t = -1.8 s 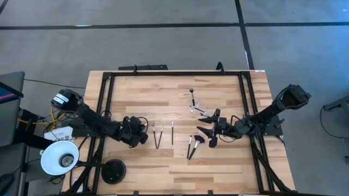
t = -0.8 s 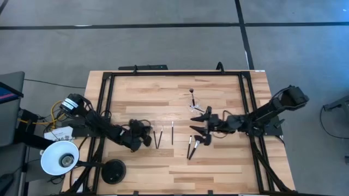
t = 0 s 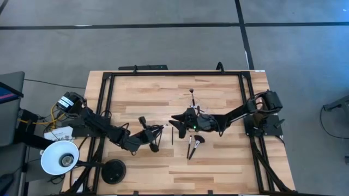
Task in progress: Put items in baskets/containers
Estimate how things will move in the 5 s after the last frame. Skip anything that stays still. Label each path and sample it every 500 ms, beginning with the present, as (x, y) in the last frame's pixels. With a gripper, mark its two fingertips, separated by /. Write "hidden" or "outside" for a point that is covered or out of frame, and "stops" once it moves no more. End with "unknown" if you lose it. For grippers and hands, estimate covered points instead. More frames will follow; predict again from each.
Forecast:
robot's left gripper: (163, 126)/(163, 126) (163, 124)/(163, 124) (163, 122)/(163, 122) (164, 122)/(164, 122) (162, 119)/(162, 119) (156, 113)/(158, 116) stops
robot's right gripper: (169, 121)/(171, 117) (167, 122)/(169, 119) (165, 121)/(167, 119) (165, 121)/(166, 119) (166, 124)/(167, 122) (173, 127)/(176, 124) (170, 128)/(173, 126) (171, 128)/(175, 126) (170, 125)/(174, 123) (170, 127)/(172, 126) (170, 129)/(173, 128)

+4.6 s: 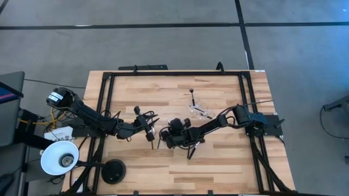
thin black makeup brush: (173, 130) (173, 131) (174, 134) (185, 125) (190, 128) (190, 127) (170, 129) (170, 130) (169, 130) (166, 130) (166, 130)
robot's left gripper: (158, 115)/(159, 118) (158, 115)/(159, 118) (158, 115)/(159, 118) (159, 117)/(160, 120) (163, 123)/(164, 126) (164, 124)/(164, 127) (163, 127)/(163, 129) stops
robot's right gripper: (170, 127)/(172, 126) (171, 129)/(172, 129) (171, 131)/(171, 131) (182, 117)/(182, 117) (185, 127)/(185, 126) (181, 126)/(181, 125) (163, 128)/(163, 128) (164, 129)/(164, 129) (163, 129)/(163, 129) (159, 129)/(159, 129) (159, 129)/(159, 129)

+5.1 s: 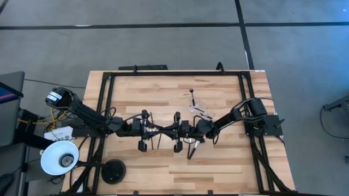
thin black makeup brush: (166, 130) (166, 130) (166, 131) (166, 131) (166, 130) (164, 127) (178, 112) (183, 95) (188, 101) (190, 101) (191, 102)
robot's left gripper: (163, 128)/(163, 131) (163, 128)/(162, 132) (162, 129)/(162, 133) (162, 128)/(162, 134) (162, 128)/(162, 129) (162, 126)/(162, 126) (178, 108)/(178, 108) (185, 93)/(185, 94) (185, 95)/(186, 97) (185, 102)/(187, 108) (164, 125)/(166, 130)
robot's right gripper: (160, 129)/(160, 129) (160, 130)/(160, 130) (160, 131)/(160, 130) (160, 131)/(160, 130) (160, 131)/(160, 128) (170, 130)/(172, 121) (208, 129)/(211, 122) (208, 124)/(211, 119) (203, 127)/(206, 122) (199, 126)/(201, 122) (192, 136)/(193, 132)

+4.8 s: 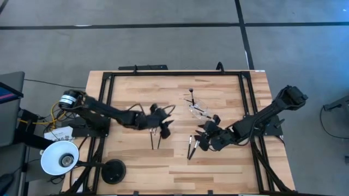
slim makeup brush with long silver ferrule: (153, 123) (153, 123) (153, 123) (153, 123) (156, 123) (161, 124) stops
thin black makeup brush: (152, 138) (152, 138) (152, 138) (152, 138) (151, 145) stops
thin black makeup brush: (160, 137) (160, 137) (160, 137) (160, 137) (162, 138) (166, 140) stops
robot's left gripper: (171, 116)/(173, 121) (154, 126)/(154, 131) (153, 122)/(152, 127) (154, 126)/(152, 130) (157, 129)/(157, 129) (165, 127)/(165, 130) (161, 127)/(161, 130) (161, 127)/(161, 128) (164, 126)/(164, 126) stops
robot's right gripper: (196, 130)/(198, 126) (188, 142)/(189, 137) (187, 139)/(188, 134) (187, 139)/(188, 134) (187, 139)/(188, 134) (187, 140)/(188, 135) (187, 140)/(188, 135) (185, 138)/(186, 133) (176, 133)/(178, 128) (170, 128)/(171, 124) (170, 126)/(171, 122)

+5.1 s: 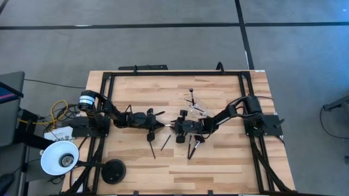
slim makeup brush with long silver ferrule: (162, 125) (164, 126) (166, 125) (171, 123) (188, 114) (205, 105) (208, 108) (203, 111) (204, 109) stops
robot's left gripper: (164, 126)/(164, 126) (165, 126)/(165, 127) (165, 126)/(165, 128) (166, 123)/(166, 127) (166, 123)/(166, 127) (166, 123)/(166, 127) (166, 123)/(166, 127) (165, 123)/(166, 127) (165, 123)/(166, 127) (168, 128)/(168, 132) (164, 130)/(165, 134)
robot's right gripper: (170, 126)/(171, 122) (170, 126)/(170, 124) (170, 127)/(170, 126) (181, 126)/(181, 126) (207, 111)/(207, 111) (217, 103)/(217, 103) (213, 105)/(213, 105) (212, 107)/(211, 105) (209, 110)/(208, 107) (203, 123)/(205, 117) (205, 127)/(207, 120)

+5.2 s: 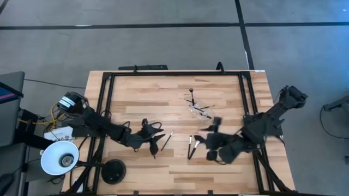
robot's left gripper: (164, 130)/(165, 134) (170, 137)/(171, 141) (169, 134)/(171, 138) (170, 136)/(170, 136) (173, 137)/(173, 137) (174, 139)/(174, 139) stops
robot's right gripper: (198, 137)/(199, 130) (178, 150)/(177, 144) (178, 150)/(177, 145) (178, 150)/(177, 145) (176, 144)/(176, 138) (175, 140)/(175, 135) (175, 141)/(175, 139) stops

